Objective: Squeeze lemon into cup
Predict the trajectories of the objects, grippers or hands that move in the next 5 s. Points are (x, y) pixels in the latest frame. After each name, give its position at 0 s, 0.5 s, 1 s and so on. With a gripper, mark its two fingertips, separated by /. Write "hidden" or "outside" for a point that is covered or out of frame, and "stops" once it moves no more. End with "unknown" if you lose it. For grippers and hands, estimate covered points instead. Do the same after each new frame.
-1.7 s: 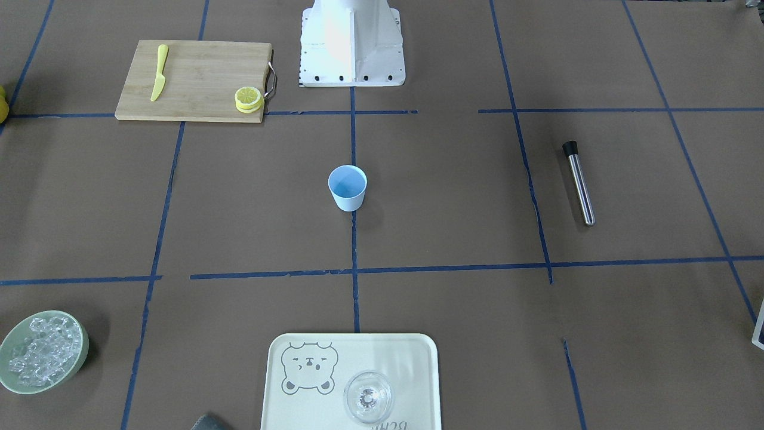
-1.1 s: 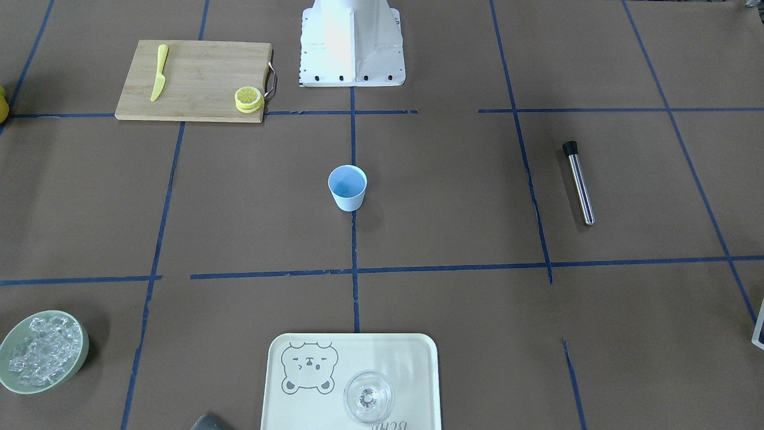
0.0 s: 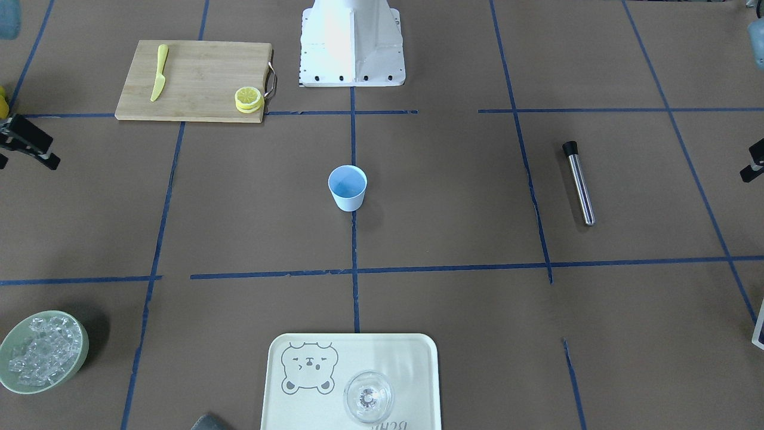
robot's left gripper: outside/(744, 179) (740, 198)/(692, 190) (685, 201)/(640, 193) (641, 203)/(599, 196) (632, 204)/(589, 197) stops
robot's right gripper: (57, 165)/(8, 164) (160, 136)/(117, 135) (226, 114)/(187, 112) (254, 98)/(217, 98) (269, 96)/(233, 96) (269, 96)/(233, 96) (267, 98)/(232, 98) (264, 100)/(229, 100) (263, 101)/(231, 100) stops

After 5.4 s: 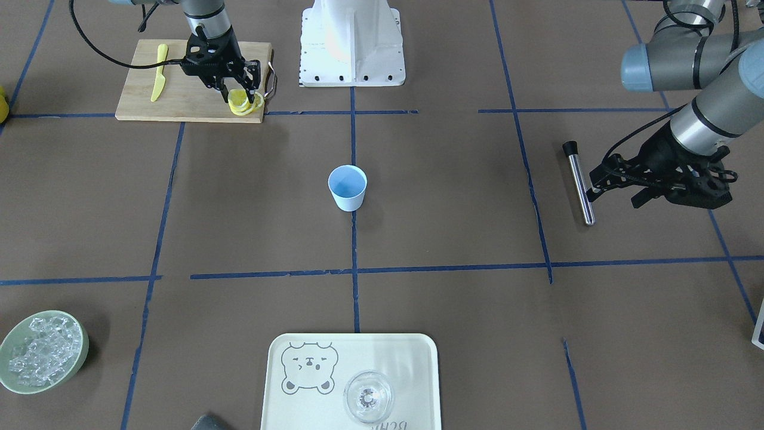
lemon slice: (239, 97) (239, 95) (238, 94) (234, 94) (268, 113) (308, 134) (337, 154) (342, 171) (347, 187) (348, 194) (349, 195)
robot's left gripper: (631, 205)/(589, 198) (631, 205)/(589, 199) (631, 205)/(589, 199) (631, 205)/(589, 199) (630, 205)/(588, 199) (631, 207)/(589, 200) (631, 207)/(589, 201) (631, 207)/(589, 201) (631, 208)/(589, 201) (629, 209)/(588, 203) (609, 210)/(569, 204)
robot's right gripper: (250, 101)/(228, 100) (250, 100)/(228, 100) (251, 97)/(229, 96) (248, 98)/(225, 98) (266, 105)/(243, 104) (322, 128)/(297, 127) (356, 161)/(331, 159) (359, 178)/(334, 176) (360, 178)/(330, 176) (363, 175)/(320, 170) (318, 178)/(271, 174)

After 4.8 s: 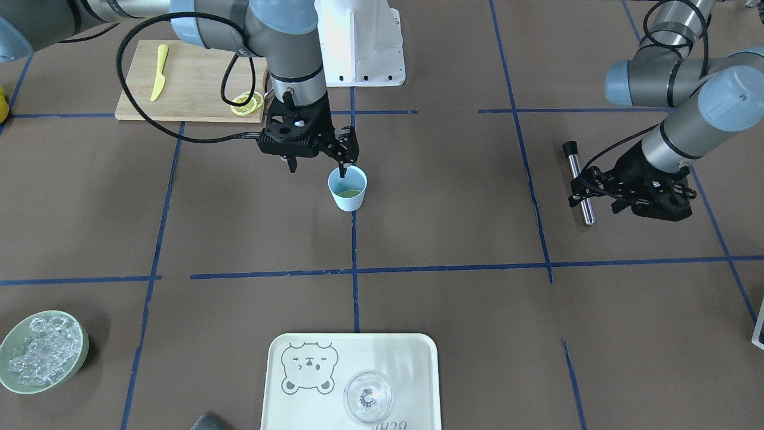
steel muddler with black tip: (579, 183) (579, 183) (579, 183) (579, 183) (579, 183) (582, 183) (589, 183) (595, 184) (588, 189) (572, 197) (554, 204)
robot's left gripper: (611, 210)/(571, 204) (613, 205)/(574, 201) (600, 200)/(563, 196) (596, 198)/(560, 196) (600, 197)/(563, 196) (604, 199)/(568, 198) (587, 199)/(576, 199) (594, 188)/(581, 188) (631, 227)/(615, 227) (610, 236)/(590, 234) (570, 217)/(549, 211)
robot's right gripper: (339, 175)/(294, 170) (268, 186)/(218, 184) (191, 201)/(136, 202) (168, 205)/(111, 206) (165, 205)/(109, 206) (166, 203)/(109, 205) (163, 204)/(106, 205) (151, 204)/(94, 204) (84, 202)/(25, 204) (7, 190)/outside outside

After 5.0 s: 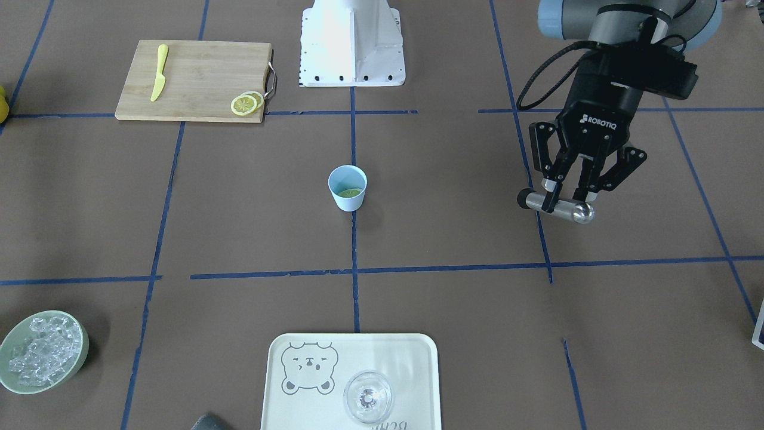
steel muddler with black tip: (556, 205) (510, 178) (463, 151) (424, 128) (395, 109) (380, 117) (366, 125) (359, 134) (354, 141) (350, 146) (345, 152)
robot's left gripper: (571, 218)/(551, 212) (523, 179)/(504, 168) (471, 150)/(453, 137) (438, 126)/(421, 116) (402, 108)/(386, 101) (367, 111)/(351, 105) (367, 123)/(351, 118) (365, 134)/(350, 129) (358, 138)/(343, 133) (348, 146)/(333, 141) (348, 150)/(333, 145)

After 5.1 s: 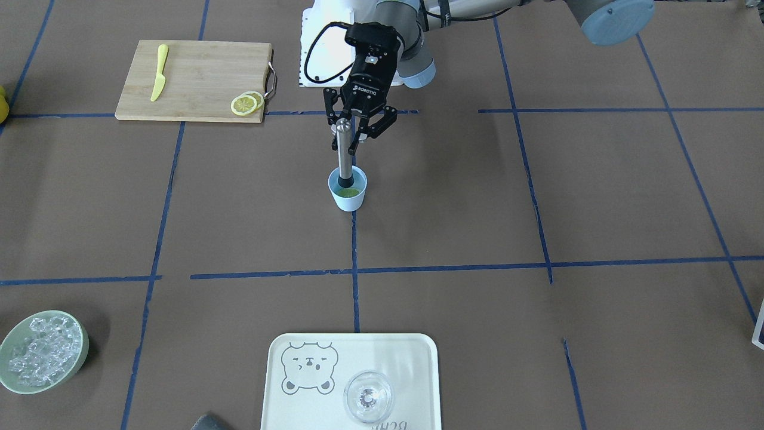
steel muddler with black tip: (344, 153) (343, 155) (341, 158) (339, 156) (329, 132) (360, 125) (391, 117) (418, 99) (443, 77) (463, 72) (477, 85)
robot's left gripper: (348, 151)/(334, 147) (351, 160)/(337, 156) (353, 167)/(339, 163) (341, 156)/(327, 151) (332, 128)/(317, 122) (340, 103)/(324, 96) (388, 106)/(371, 100) (454, 101)/(437, 95) (480, 89)/(464, 82) (457, 47)/(442, 38) (456, 76)/(443, 67)

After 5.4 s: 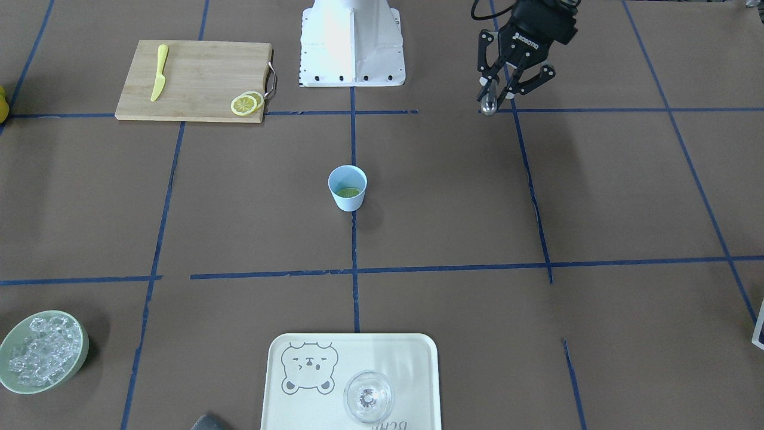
steel muddler with black tip: (488, 96) (534, 127) (550, 148) (566, 170) (580, 188) (585, 192) (590, 196) stops
robot's left gripper: (492, 108)/(479, 101) (543, 152)/(530, 148) (563, 165)/(550, 163) (569, 189)/(556, 189) (591, 206)/(578, 206) (600, 211)/(588, 212) (600, 212)/(588, 213) (613, 210)/(579, 213) (629, 213)/(585, 215) (691, 206)/(639, 207) outside/(735, 179)

